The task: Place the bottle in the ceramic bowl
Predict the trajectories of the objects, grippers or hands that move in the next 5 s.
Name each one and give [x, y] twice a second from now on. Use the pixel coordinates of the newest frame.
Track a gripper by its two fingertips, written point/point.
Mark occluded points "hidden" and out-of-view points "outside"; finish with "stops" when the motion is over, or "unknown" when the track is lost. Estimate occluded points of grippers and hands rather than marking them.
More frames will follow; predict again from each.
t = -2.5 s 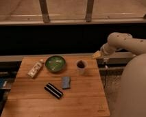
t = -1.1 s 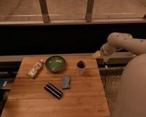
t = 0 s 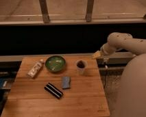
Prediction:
robot's right gripper: [93, 58]/[106, 54] [90, 57]/[103, 52] [85, 55]/[97, 49] [70, 56]/[81, 48] [54, 63]/[63, 53] [53, 63]/[62, 54] [59, 62]/[70, 55] [56, 61]/[67, 54] [43, 58]/[54, 50] [38, 57]/[49, 50] [37, 60]/[48, 52]

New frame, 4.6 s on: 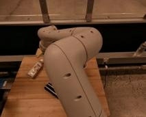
robot's right gripper: [37, 57]/[49, 50] [35, 61]/[46, 53] [30, 64]/[41, 56] [27, 68]/[37, 60] [28, 69]/[38, 61] [29, 69]/[40, 61] [29, 69]/[40, 61] [30, 69]/[41, 62] [30, 70]/[41, 63] [30, 71]/[41, 65] [29, 71]/[37, 65]

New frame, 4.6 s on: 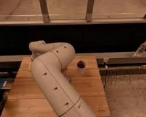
small white labeled bottle: hidden hidden hidden [36, 71] [36, 71] [36, 71] [35, 71] [34, 71] [34, 72] [33, 73] hidden
robot's right gripper: [30, 72]/[40, 65] [30, 70]/[35, 66] [33, 68]/[33, 68] [33, 69]/[33, 68] [33, 69]/[33, 68] [33, 68]/[33, 68] [32, 69]/[34, 68] [28, 72]/[36, 65] [28, 73]/[38, 65] [28, 74]/[39, 66] [30, 74]/[37, 69]

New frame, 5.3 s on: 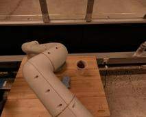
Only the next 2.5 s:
small white labeled bottle: hidden [35, 70] [34, 65] [37, 63] [40, 62] [44, 62]
robot's right gripper: [31, 73]/[35, 70] [34, 70]/[34, 70] [33, 63]/[34, 63] [36, 60]/[37, 60] [43, 62]/[43, 61] [43, 61]/[43, 60]

